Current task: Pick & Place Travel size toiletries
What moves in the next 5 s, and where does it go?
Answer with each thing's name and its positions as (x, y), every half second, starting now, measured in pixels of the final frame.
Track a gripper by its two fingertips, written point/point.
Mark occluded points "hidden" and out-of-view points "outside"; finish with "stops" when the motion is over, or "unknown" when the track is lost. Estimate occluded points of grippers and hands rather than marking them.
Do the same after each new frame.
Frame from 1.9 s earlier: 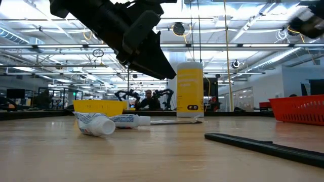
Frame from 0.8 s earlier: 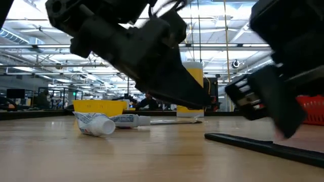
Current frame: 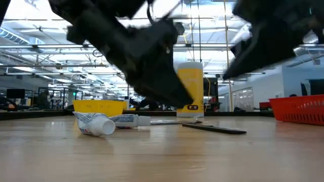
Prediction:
black comb: (214, 129) (220, 129) (244, 129) (240, 128) (223, 127) (203, 126) (199, 126) (207, 128) (205, 128) (197, 127) (202, 126)
robot's left gripper: (186, 106)/(193, 100) (204, 123)/(204, 123) (221, 116)/(221, 116) (240, 81)/(241, 81) (246, 120)/(246, 120) (208, 114)/(208, 114) (201, 123)/(201, 123) (224, 118)/(224, 118) (210, 133)/(210, 133) (213, 132)/(213, 132) (186, 130)/(186, 130)
robot's right gripper: (230, 79)/(225, 80) (238, 107)/(233, 106) (241, 122)/(238, 120) (216, 104)/(216, 105) (237, 110)/(236, 109) (254, 121)/(252, 122) (233, 107)/(232, 107) (234, 109)/(234, 109) (239, 115)/(238, 119) (238, 113)/(236, 121) (235, 111)/(233, 120)

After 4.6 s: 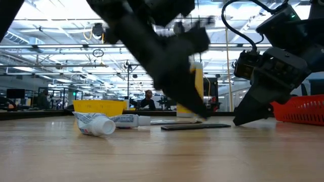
black comb: (196, 126) (204, 126) (212, 125) (217, 124) (219, 123) (219, 121) (217, 116) (211, 104) (204, 93) (143, 76) (67, 56)
robot's left gripper: (210, 119)/(210, 119) (189, 136)/(189, 136) (204, 126)/(204, 126) (229, 115)/(229, 115) (222, 143)/(222, 143) (226, 146)/(226, 146) (206, 114)/(206, 114) (205, 84)/(208, 84) (189, 97)/(193, 97) (189, 99)/(190, 100) (42, 45)/(42, 44)
robot's right gripper: (237, 113)/(235, 121) (235, 111)/(233, 120) (241, 115)/(239, 125) (245, 115)/(242, 126) (245, 114)/(242, 125) (245, 117)/(241, 125) (242, 124)/(242, 124) (227, 101)/(227, 102) (226, 100)/(226, 100) (227, 100)/(226, 100) (238, 88)/(225, 93)

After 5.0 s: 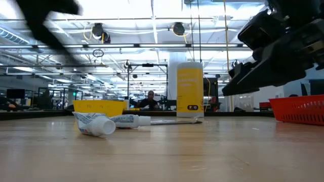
small white toothpaste tube: (125, 121) (125, 121) (125, 121) (125, 121) (125, 121) (125, 121) (125, 121) (125, 121) (123, 115) (111, 88) hidden
robot's left gripper: (42, 45)/(42, 44) outside outside outside outside outside (122, 72)/(123, 71) (131, 95)/(125, 94) (131, 123)/(130, 125) (123, 78)/(123, 79) (104, 91)/(106, 91)
robot's right gripper: (238, 88)/(225, 93) (241, 82)/(226, 87) (237, 72)/(222, 79) (238, 77)/(224, 83) (239, 78)/(225, 85) (241, 83)/(227, 88) stops

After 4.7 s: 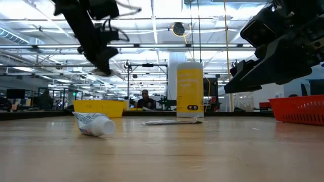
crumpled white toothpaste tube: (94, 124) (94, 124) (94, 124) (94, 124) (94, 124) (94, 124) (97, 124) (104, 93) hidden hidden hidden
robot's left gripper: (112, 74)/(113, 75) (103, 100)/(105, 101) (103, 111)/(105, 112) (108, 89)/(115, 87) (134, 54)/(131, 47) (118, 113)/(97, 110) (98, 130)/(75, 134) (103, 104)/(103, 104) (99, 95)/(100, 95) (98, 105)/(104, 105) (117, 78)/(121, 73)

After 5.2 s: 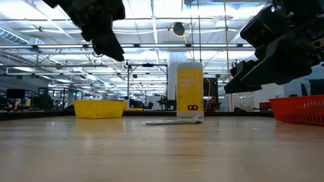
comb in clear wrapper: (173, 122) (175, 122) (185, 121) (189, 121) (189, 121) (189, 121) (189, 121) (190, 120) (191, 120) (191, 119) (191, 116)
robot's left gripper: (125, 63)/(124, 57) (144, 103)/(145, 102) (157, 131)/(158, 132) (161, 141)/(161, 141) (173, 121)/(173, 121) (170, 111)/(170, 111) (171, 135)/(172, 135) (178, 136)/(179, 136) (188, 132)/(188, 132) (191, 139)/(191, 139) (195, 134)/(195, 134)
robot's right gripper: (242, 85)/(228, 91) (215, 94)/(213, 102) (208, 105)/(212, 112) (209, 109)/(214, 113) (212, 119)/(216, 126) (216, 120)/(220, 128) (218, 117)/(219, 127) (208, 113)/(210, 122) (202, 113)/(206, 120) (199, 114)/(202, 121) (208, 120)/(206, 123)

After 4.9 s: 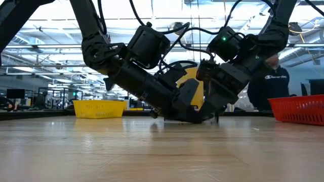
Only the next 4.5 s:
comb in clear wrapper: (191, 117) (189, 108) (186, 100) (185, 100) (184, 99) (165, 93) (90, 68) hidden hidden hidden
robot's left gripper: (195, 135)/(195, 135) (183, 123)/(183, 123) (185, 76)/(186, 76) (186, 107)/(192, 109) (185, 104)/(186, 104) (178, 108)/(179, 108) (31, 51)/(30, 50) outside outside outside
robot's right gripper: (207, 118)/(205, 123) (215, 118)/(214, 118) (207, 105)/(207, 105) (204, 102)/(203, 102) (204, 103)/(204, 103) (204, 101)/(201, 101) (202, 74)/(197, 77) (201, 71)/(196, 74) stops

